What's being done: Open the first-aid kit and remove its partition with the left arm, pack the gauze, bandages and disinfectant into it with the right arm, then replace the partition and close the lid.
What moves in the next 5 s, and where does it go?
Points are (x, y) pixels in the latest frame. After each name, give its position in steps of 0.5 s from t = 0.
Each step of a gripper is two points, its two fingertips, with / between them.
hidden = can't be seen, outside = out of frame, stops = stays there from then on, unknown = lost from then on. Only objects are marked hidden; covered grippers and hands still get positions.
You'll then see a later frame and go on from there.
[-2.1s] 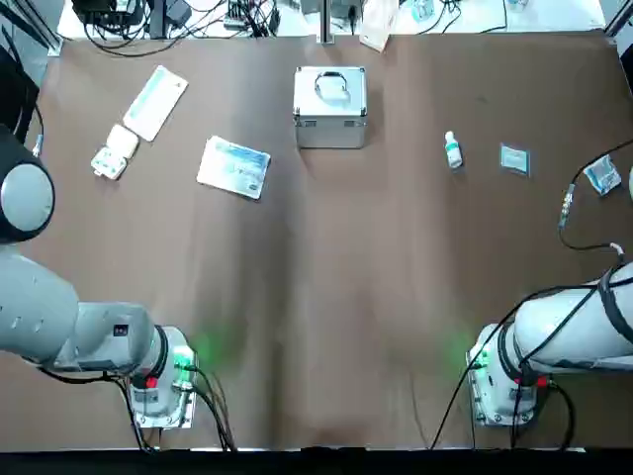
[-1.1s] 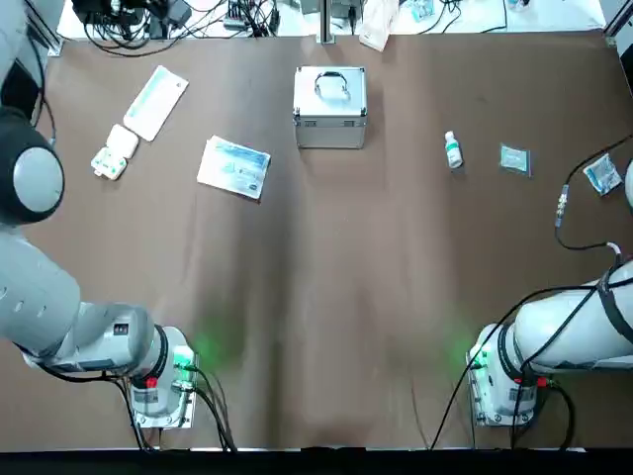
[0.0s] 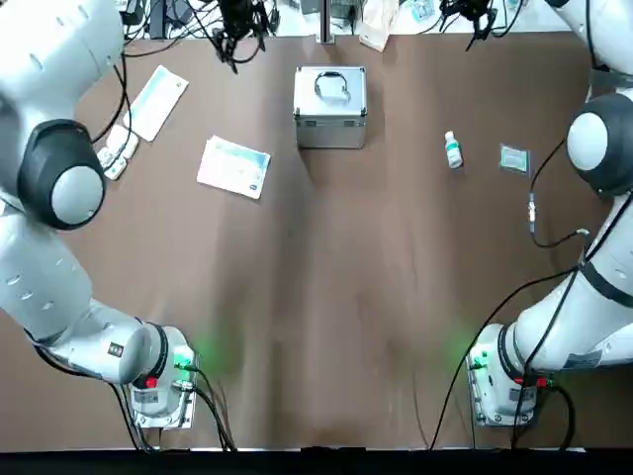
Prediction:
left gripper: (236, 73)/(264, 50) (269, 74)/(283, 51) (293, 77)/(298, 54) (307, 83)/(308, 60) (316, 88)/(316, 65) (321, 96)/(321, 72) (323, 100)/(322, 76) (323, 99)/(323, 76) (324, 95)/(324, 78) (325, 88)/(325, 81) (325, 87)/(325, 81)
right gripper: (440, 32)/(467, 51) (411, 48)/(432, 72) (388, 61)/(402, 87) (373, 67)/(381, 93) (362, 72)/(368, 98) stops

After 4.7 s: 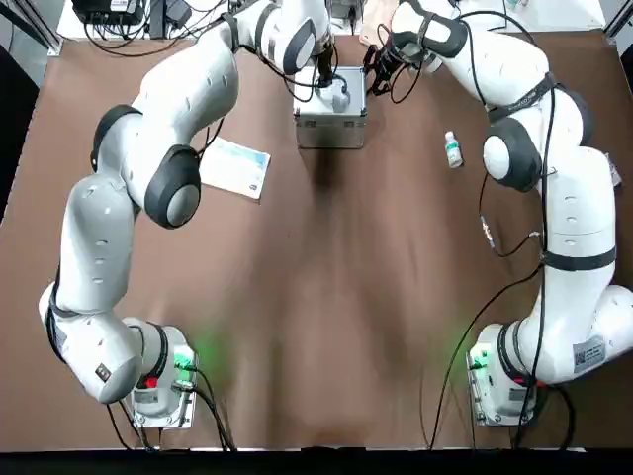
left gripper: (325, 87)/(325, 81) (325, 87)/(325, 81) (325, 86)/(325, 80) (325, 84)/(325, 78) (325, 85)/(325, 79) (326, 89)/(326, 83) (327, 94)/(327, 88) (328, 100)/(328, 93) (328, 105)/(328, 98) (328, 115)/(328, 104) (327, 130)/(327, 111)

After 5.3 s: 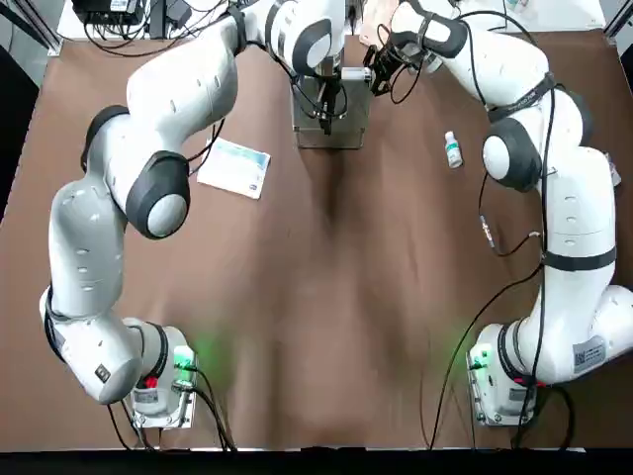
left gripper: (327, 135)/(327, 113) (326, 147)/(327, 122) (326, 145)/(327, 121) (325, 142)/(326, 118) (320, 125)/(323, 101) (304, 100)/(323, 76) (294, 75)/(316, 54) (285, 51)/(308, 33) (289, 58)/(323, 48) (291, 66)/(323, 60) (294, 73)/(324, 71)
right gripper: (362, 72)/(367, 95) (362, 73)/(367, 95) (362, 74)/(367, 95) (362, 75)/(367, 95) (362, 76)/(367, 95) (362, 76)/(367, 95) (370, 69)/(375, 87) (379, 59)/(385, 77) (406, 47)/(416, 64) (442, 41)/(456, 56) (469, 43)/(487, 55)

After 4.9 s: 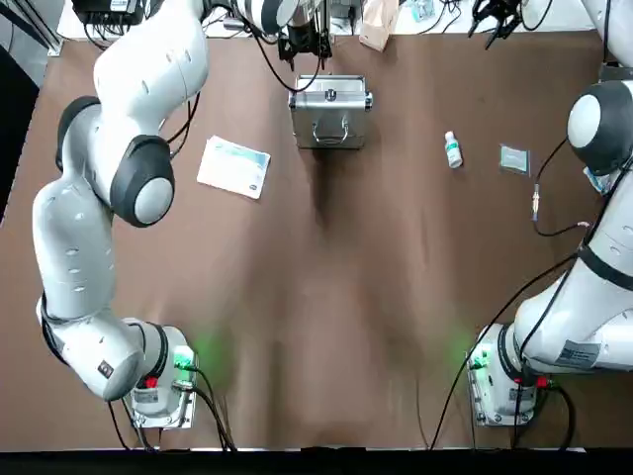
left gripper: (293, 71)/(323, 69) (297, 78)/(327, 78) (302, 85)/(330, 86) (304, 90)/(331, 91) (306, 94)/(332, 96) (308, 98)/(332, 100) (308, 99)/(333, 101) (309, 99)/(333, 101) (309, 99)/(333, 101) (314, 99)/(328, 100) (318, 99)/(323, 100)
right gripper: (469, 37)/(486, 49) (471, 60)/(492, 71) (473, 83)/(498, 92) (466, 105)/(490, 112) (458, 128)/(480, 132) (451, 146)/(472, 149) (449, 150)/(468, 153) (447, 153)/(464, 155) stops

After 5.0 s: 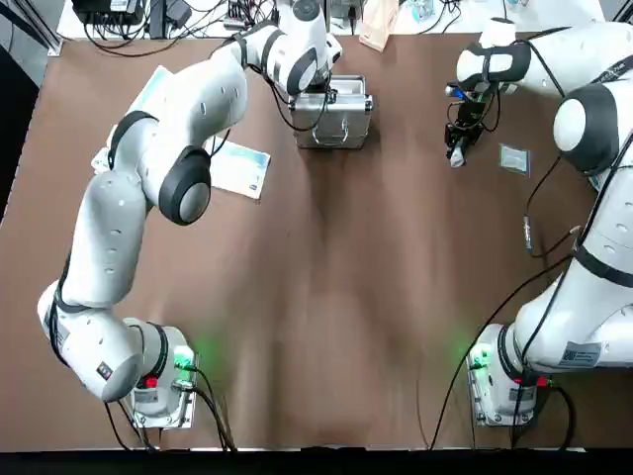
white partition tray: (330, 98) (330, 98) (330, 95) (331, 86) (325, 65) (304, 41) (265, 31) (221, 31) (222, 28) (234, 56) (242, 85)
small white disinfectant bottle: (458, 149) (458, 149) (458, 149) (458, 149) (457, 141) (448, 118) (432, 89) (413, 73) (394, 64) (370, 52) (351, 76)
left gripper: (318, 99)/(323, 100) (318, 99)/(323, 100) (318, 97)/(323, 98) (318, 91)/(323, 92) (312, 74)/(317, 75) (292, 54)/(297, 54) (253, 42)/(258, 42) (210, 41)/(214, 41) (212, 39)/(217, 39) (224, 66)/(229, 66) (232, 89)/(237, 89)
right gripper: (449, 157)/(464, 156) (449, 157)/(464, 156) (449, 157)/(464, 156) (449, 157)/(464, 156) (448, 147)/(463, 146) (439, 123)/(454, 123) (423, 91)/(438, 93) (405, 74)/(419, 78) (386, 65)/(399, 69) (363, 51)/(376, 57) (344, 75)/(357, 81)

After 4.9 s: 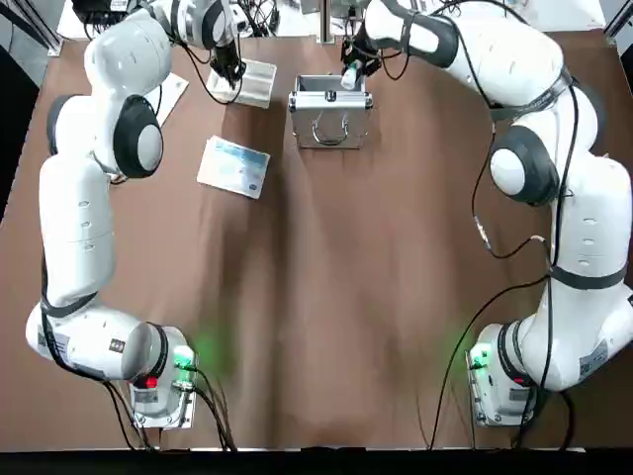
white partition tray: (241, 82) (246, 99) stops
small white disinfectant bottle: (351, 74) (349, 88) (349, 94) hidden hidden hidden hidden hidden hidden hidden hidden
left gripper: (231, 88)/(236, 88) (234, 93)/(240, 92) (220, 64)/(238, 66) (194, 24)/(221, 22) outside outside outside outside outside outside outside
right gripper: (344, 73)/(357, 79) (341, 86)/(355, 91) (341, 91)/(357, 96) (339, 89)/(364, 97) (343, 81)/(366, 93) (387, 60)/(414, 67) (430, 38)/(462, 41) (471, 50)/(502, 53) (511, 66)/(542, 70) (501, 104)/(530, 108) (494, 142)/(515, 145)

